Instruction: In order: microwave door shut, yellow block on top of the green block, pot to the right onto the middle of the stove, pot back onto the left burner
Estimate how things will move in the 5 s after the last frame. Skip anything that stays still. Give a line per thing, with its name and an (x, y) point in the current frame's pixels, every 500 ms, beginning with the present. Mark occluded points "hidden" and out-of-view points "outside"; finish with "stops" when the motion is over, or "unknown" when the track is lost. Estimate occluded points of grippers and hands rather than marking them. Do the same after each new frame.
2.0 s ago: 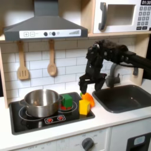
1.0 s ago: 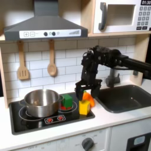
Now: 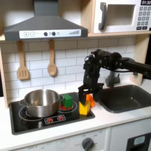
gripper: (89, 100) (85, 99) (84, 99) (88, 100) (86, 101) (85, 102) (86, 106) (86, 107) (84, 105) (84, 106) (86, 105)

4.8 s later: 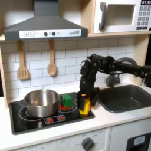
yellow block: (85, 107) (85, 107) (85, 107) (86, 107) (86, 106) (86, 106) (85, 103) (82, 95) (78, 91) (72, 87) (67, 90)
gripper: (86, 105) (85, 106) (86, 105) (88, 106) (87, 105) (86, 105) (84, 101) (82, 94) (78, 88) (71, 86) (67, 89)

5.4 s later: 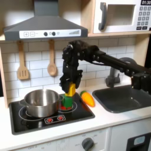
yellow block: (70, 89) (70, 92) (70, 92) (70, 92) (69, 91) (68, 91) (67, 92) stops
gripper: (69, 88) (70, 90) (68, 91) (68, 89) (68, 90) (68, 91) (65, 89) (65, 89) (68, 86) (69, 81) (70, 76)

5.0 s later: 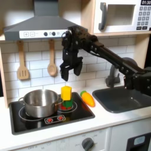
yellow block: (66, 93) (66, 93) (66, 93) (66, 93) (66, 93) (66, 93) (66, 93) (67, 93) (70, 93) (74, 93) (87, 104)
steel pot: (41, 103) (41, 103) (41, 103) (41, 103) (41, 103) (41, 103) (41, 103) (43, 103) (48, 96) (51, 96) (50, 97)
toy carrot: (88, 99) (88, 99) (88, 99) (88, 99) (88, 99) (88, 99) (88, 99) (88, 99) (88, 99) (88, 99) (92, 96)
gripper: (70, 76) (63, 76) (57, 79) (51, 86) (46, 91) (44, 96) (43, 102) (41, 103) (42, 104) (41, 98) (40, 79)

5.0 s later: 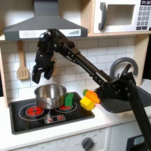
steel pot: (50, 97) (50, 97) (50, 97) (50, 97) (50, 97) (50, 97) (50, 98) (50, 98) (48, 100) (47, 102) (46, 102)
toy carrot: (92, 96) (89, 98) stops
gripper: (40, 79) (43, 77) (53, 81) (52, 84) (51, 89) (51, 93) (52, 99) (49, 97) (41, 97) (38, 98) (36, 98)

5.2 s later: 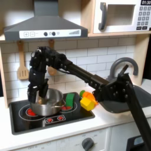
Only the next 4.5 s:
gripper: (36, 98) (33, 100) (34, 98) (35, 94) (50, 87) (64, 84) (78, 79) (92, 78) (90, 71) (90, 71)

